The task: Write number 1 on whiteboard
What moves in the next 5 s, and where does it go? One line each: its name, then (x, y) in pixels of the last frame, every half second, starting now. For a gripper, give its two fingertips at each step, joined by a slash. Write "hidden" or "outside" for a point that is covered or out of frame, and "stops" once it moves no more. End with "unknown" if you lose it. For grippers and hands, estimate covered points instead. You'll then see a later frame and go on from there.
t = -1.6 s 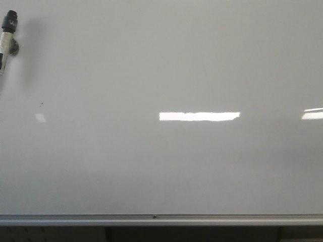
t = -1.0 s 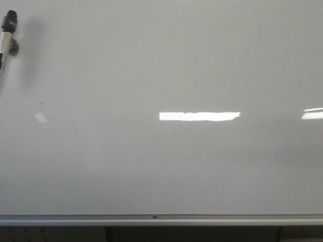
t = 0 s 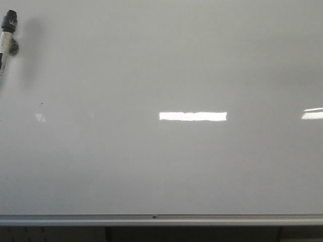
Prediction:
white marker with black cap and taped magnet: (6, 43) (6, 43) (6, 43) (6, 43) (6, 43) (6, 43) (6, 43) (6, 43) hidden (16, 16) (44, 26)
robot's left gripper: outside outside outside outside outside outside/(10, 58) outside/(17, 66) outside/(12, 67) outside outside (22, 71)/(22, 75)

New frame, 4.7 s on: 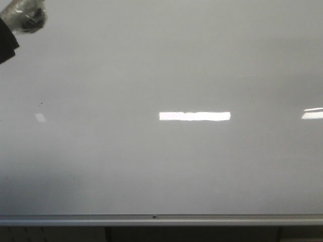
white marker with black cap and taped magnet: (16, 16) (61, 32) (61, 34) (62, 35) (63, 35) (63, 35) (63, 37) (66, 42) hidden hidden hidden
robot's left gripper: outside (29, 77)/(28, 83) (30, 79)/(26, 86) (32, 80)/(27, 88) (32, 81)/(27, 88) (32, 81)/(27, 88) (32, 81)/(27, 89) (38, 73)/(22, 98) outside outside outside

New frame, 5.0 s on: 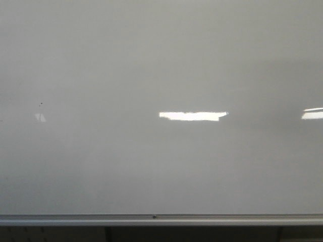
white marker with black cap and taped magnet: hidden hidden hidden hidden (322, 32) (322, 66) hidden hidden hidden (295, 32) (270, 81)
robot's left gripper: outside outside outside outside outside outside outside outside outside outside (164, 41)/(164, 57)

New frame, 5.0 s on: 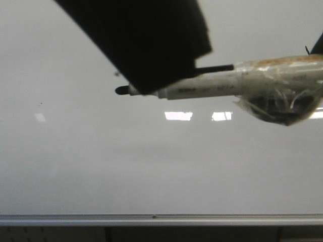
white marker with black cap and taped magnet: (270, 81) (273, 81) (269, 80) (123, 32) (35, 3) hidden (0, 58) (0, 68) stops
robot's left gripper: (163, 41)/(163, 57) (186, 78)/(192, 92) (187, 85)/(188, 90) (105, 37)/(109, 39) outside outside outside outside outside outside outside

